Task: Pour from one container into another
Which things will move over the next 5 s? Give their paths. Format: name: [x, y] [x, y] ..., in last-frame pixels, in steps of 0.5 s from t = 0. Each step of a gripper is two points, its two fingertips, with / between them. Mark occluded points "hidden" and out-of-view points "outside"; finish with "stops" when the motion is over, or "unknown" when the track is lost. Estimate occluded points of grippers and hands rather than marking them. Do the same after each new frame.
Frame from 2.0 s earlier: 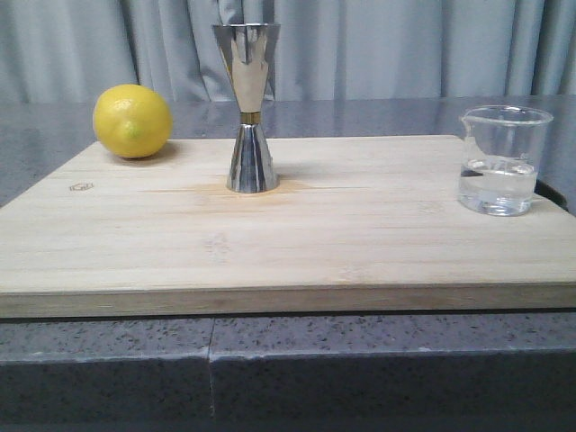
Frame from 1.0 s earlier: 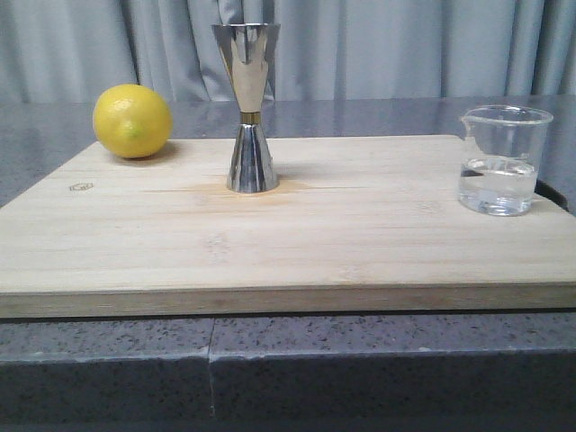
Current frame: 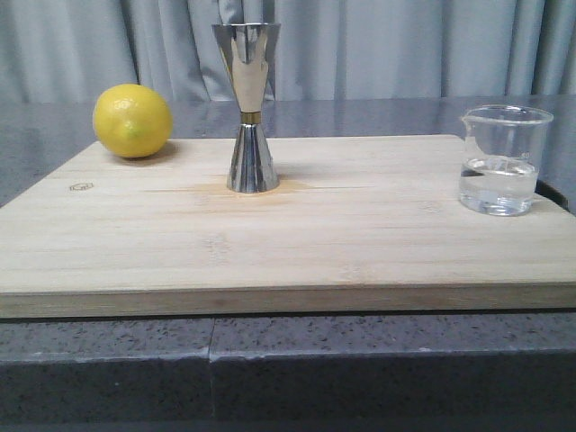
robot's left gripper: outside outside outside outside outside outside [54, 90]/[88, 96] [187, 113]/[206, 115] [238, 114]/[251, 115] [284, 105]/[298, 106] [293, 115]/[300, 116]

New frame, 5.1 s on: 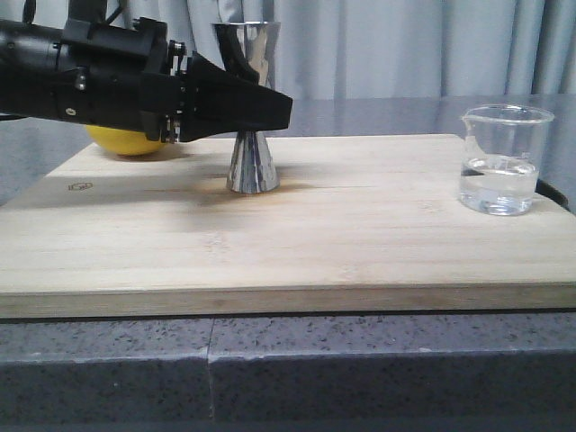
steel double-cone jigger: [249, 108] [249, 106] [250, 88] [251, 53] stops
robot's left gripper: [293, 115]/[300, 116] [296, 104]/[301, 104] [300, 80]/[306, 79] [300, 36]/[306, 34] stops
robot's right gripper: outside outside outside outside outside [504, 6]/outside [465, 108]/[548, 94] [468, 145]/[552, 126] [433, 179]/[514, 157] [451, 173]/[498, 160] [435, 151]/[478, 140]

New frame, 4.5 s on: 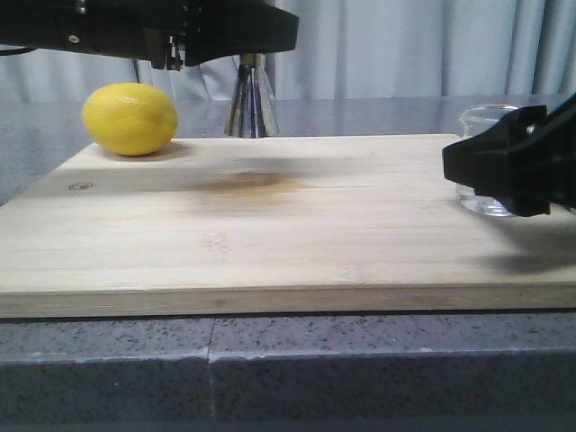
robot's right gripper: [451, 173]/[498, 160] [435, 151]/[478, 140] [378, 6]/outside outside outside outside outside outside outside outside outside

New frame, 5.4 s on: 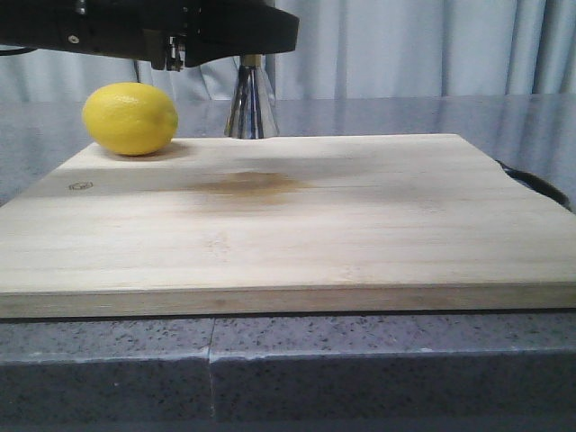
small glass beaker: hidden hidden [538, 7] [504, 50] [461, 104] [444, 126] stops
robot's right gripper: outside outside [502, 3]/outside [459, 87]/[498, 81] [417, 133]/[452, 127] [409, 143]/[455, 131] [460, 122]/[520, 110] outside outside outside outside

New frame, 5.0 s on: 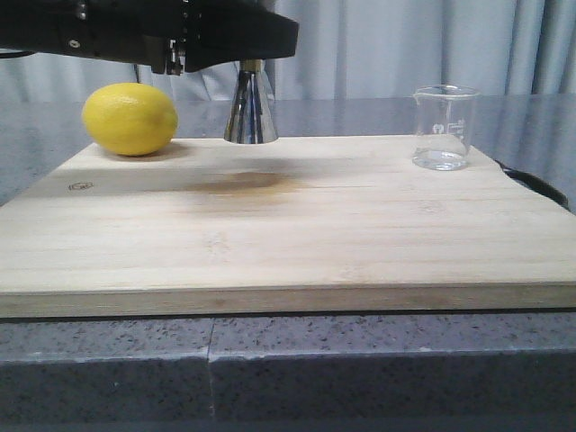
steel double-cone jigger: [250, 58] [259, 89] [267, 98] [267, 103] [265, 106] stops
robot's left gripper: [300, 40]/[306, 39] [308, 84]/[314, 84] [316, 86]/[321, 87] [316, 90]/[321, 92] [314, 95]/[320, 98] [313, 96]/[321, 102] [249, 106]/[256, 113] outside/[7, 3] outside stops

